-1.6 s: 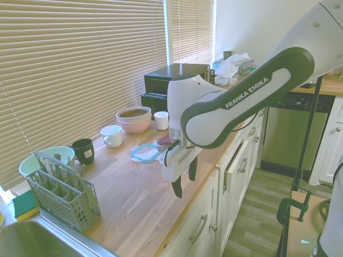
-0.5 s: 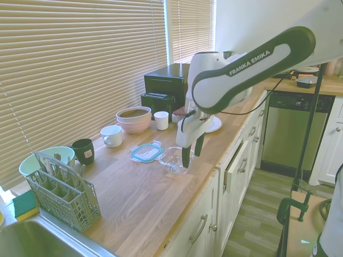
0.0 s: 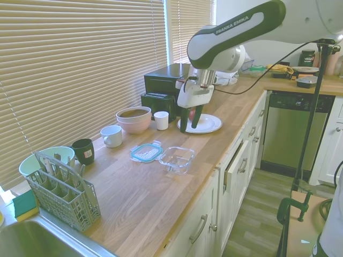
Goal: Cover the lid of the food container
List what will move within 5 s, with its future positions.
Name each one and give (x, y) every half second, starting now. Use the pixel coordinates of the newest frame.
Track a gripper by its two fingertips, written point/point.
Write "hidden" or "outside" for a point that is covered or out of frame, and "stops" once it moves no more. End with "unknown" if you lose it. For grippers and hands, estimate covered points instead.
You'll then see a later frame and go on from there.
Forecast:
gripper: (193, 127)/(183, 131) (180, 123)/(170, 125) (175, 125)/(165, 125) (171, 132)/(161, 132) (168, 138)/(158, 138) (164, 142)/(153, 141) (161, 144)/(150, 143) (157, 145)/(146, 144) (155, 144)/(144, 143) (156, 145)/(144, 144) (153, 146)/(147, 145)

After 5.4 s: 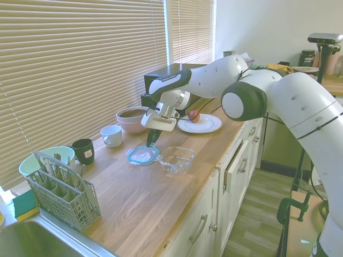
clear lid with blue rim: (143, 155) (141, 153) (154, 142) (167, 133) (176, 127) (180, 124) (187, 125) (191, 128) (189, 130) (188, 130) (186, 130)
gripper: (151, 146)/(149, 146) (150, 146)/(149, 146) (160, 129)/(160, 129) (169, 119)/(169, 119) (177, 110)/(177, 110) (177, 109)/(177, 109) (186, 108)/(186, 108) (190, 111)/(190, 111) (187, 113)/(187, 113) (191, 112)/(191, 112) (186, 113)/(186, 113)

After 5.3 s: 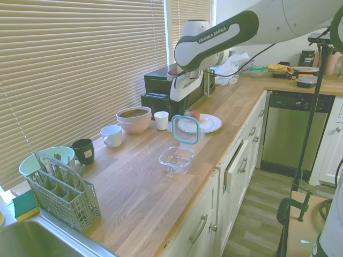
clear lid with blue rim: (185, 130) (183, 131) (181, 136) (179, 139) (178, 138) (177, 141) (175, 146) (176, 151) stops
gripper: (183, 113)/(183, 113) (180, 115)/(180, 115) (176, 124)/(176, 124) (173, 126)/(173, 126) (174, 123)/(174, 123) (170, 131)/(170, 131) (165, 144)/(165, 144) (166, 153)/(166, 153) (168, 158)/(168, 158) (166, 159)/(166, 159) (163, 156)/(162, 158)

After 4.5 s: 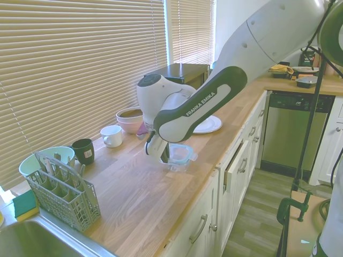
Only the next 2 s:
gripper: (166, 159)/(166, 159) (163, 156)/(162, 158) (163, 151)/(160, 158) (164, 140)/(155, 153) (181, 130)/(170, 141)

